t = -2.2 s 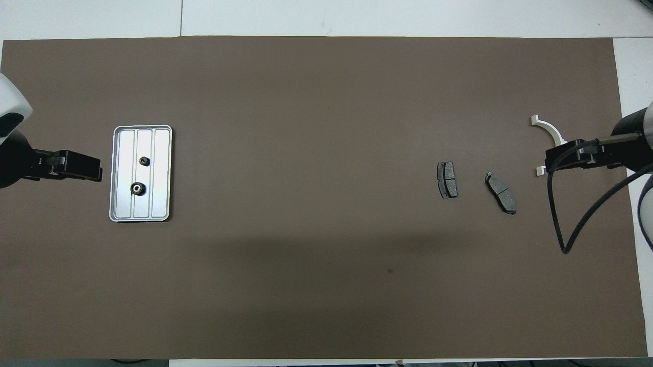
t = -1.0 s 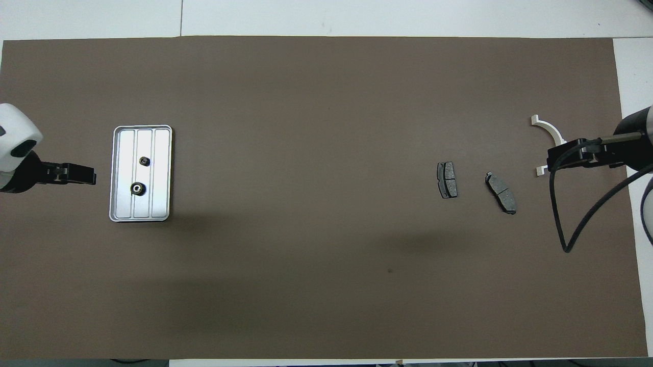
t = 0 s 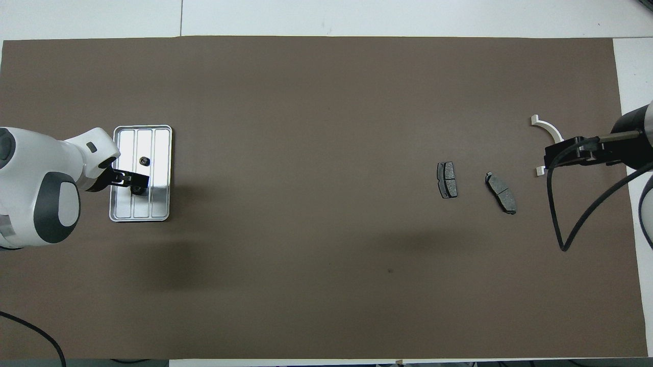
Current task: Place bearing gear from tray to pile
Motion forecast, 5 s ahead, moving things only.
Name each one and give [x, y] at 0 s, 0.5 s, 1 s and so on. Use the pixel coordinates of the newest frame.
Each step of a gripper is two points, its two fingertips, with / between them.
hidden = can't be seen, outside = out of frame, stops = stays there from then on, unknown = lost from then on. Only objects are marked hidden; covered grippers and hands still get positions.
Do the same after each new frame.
large black bearing gear: [138, 189] [138, 189] [138, 189] [138, 189] [138, 189] [140, 185] [144, 175] hidden hidden hidden [308, 190]
robot's left gripper: [141, 181]/[105, 177] [147, 183]/[112, 179] [148, 187]/[112, 183] [149, 188]/[114, 185] [151, 188]/[119, 186] [145, 186]/[132, 186] [185, 152]/[170, 155] [318, 190]/[304, 195] [313, 184]/[301, 189] [320, 178]/[292, 191] [200, 137]/[153, 147]
robot's right gripper: [606, 158]/[549, 162] [607, 158]/[550, 161] [609, 158]/[551, 161] [587, 152]/[533, 156] [523, 157]/[477, 157] [498, 157]/[456, 155] [495, 156]/[453, 155] [499, 156]/[458, 153] [500, 156]/[459, 153] [499, 156]/[457, 153] [430, 176]/[391, 164]

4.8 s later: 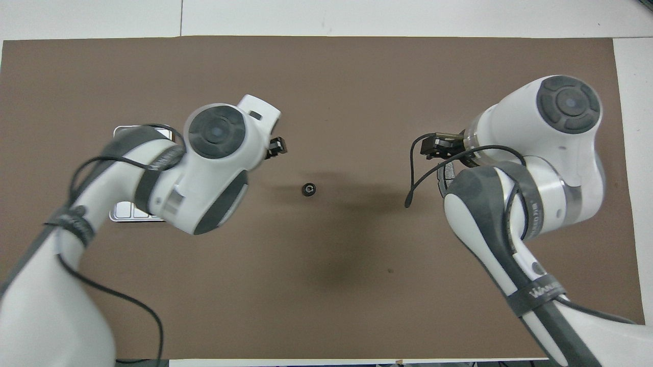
robot's left gripper: [278, 154]/[240, 166] [89, 125]/[37, 129] [130, 130]/[91, 133] [147, 152]/[113, 154] [151, 161]/[118, 163] [154, 162]/[121, 163] [157, 160]/[125, 161] [150, 160]/[136, 161] [139, 150]/[130, 150] [228, 156]/[216, 158] [297, 205]/[287, 207]
robot's right gripper: [474, 162]/[433, 154] [373, 198]/[336, 184] [328, 214]/[295, 199] [325, 201]/[296, 188] [325, 198]/[297, 185] [321, 195]/[302, 186] [325, 191]/[312, 185] [409, 145]/[394, 144] [499, 120]/[484, 122] stops

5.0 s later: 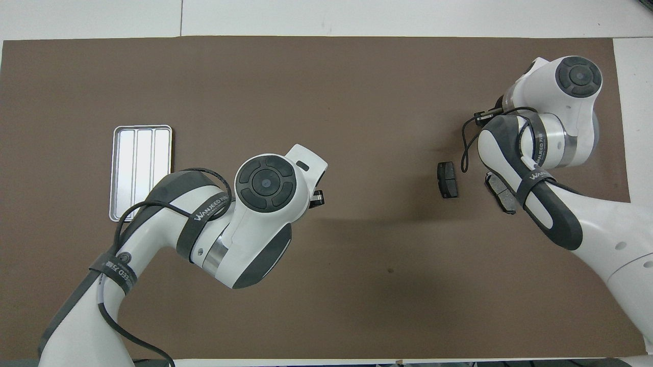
robot's left gripper: [297, 204]/[287, 206] [295, 211]/[285, 213] [306, 204]/[297, 206] [309, 207]/[300, 208] [307, 208]/[298, 209] [307, 207]/[298, 209] [313, 205]/[289, 209] [272, 150]/[228, 163] [37, 127]/outside [85, 185]/[25, 188] [97, 195]/[40, 199]
robot's right gripper: [495, 118]/[482, 121] [508, 115]/[474, 122] [524, 118]/[485, 126] [523, 132]/[480, 132] [509, 137]/[467, 134] [497, 140]/[455, 135] [495, 141]/[453, 135] [488, 143]/[446, 136] [413, 169]/[375, 153] [343, 206]/[308, 188] [316, 217]/[285, 199]

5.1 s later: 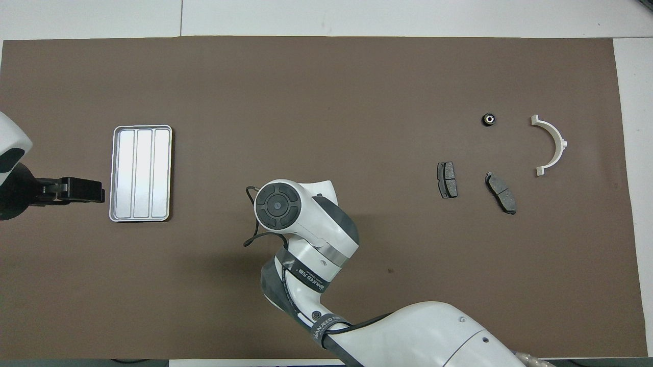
robot's left gripper: [98, 195]/[41, 199] [97, 178]/[41, 182] [97, 173]/[41, 177] [94, 173]/[38, 178] [85, 173]/[29, 178] [87, 173]/[31, 178] [87, 173]/[31, 178] [78, 176]/[20, 180] stops
robot's right gripper: [315, 216]/[285, 198] [314, 212]/[289, 197] [305, 205]/[296, 200] [326, 189]/[316, 183] [426, 137]/[414, 135] [477, 128]/[465, 128] [466, 127]/[455, 127] [474, 125]/[450, 126] [499, 120]/[461, 121] [506, 118]/[466, 118] [538, 137]/[492, 135]

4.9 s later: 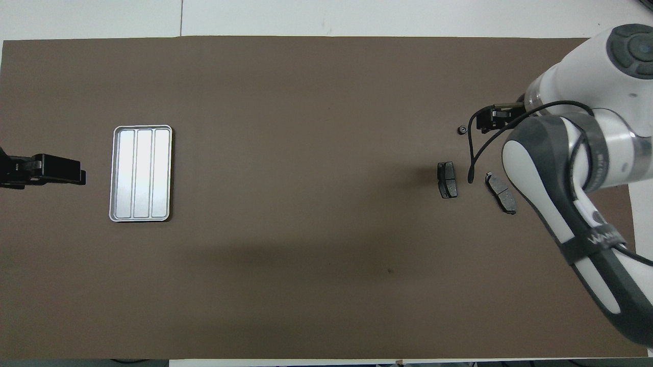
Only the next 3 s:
robot's right gripper: [529, 129]/[485, 129] [595, 172]/[537, 173] [607, 186]/[547, 189] [602, 186]/[544, 188] [593, 180]/[538, 181] [604, 177]/[547, 178] unknown

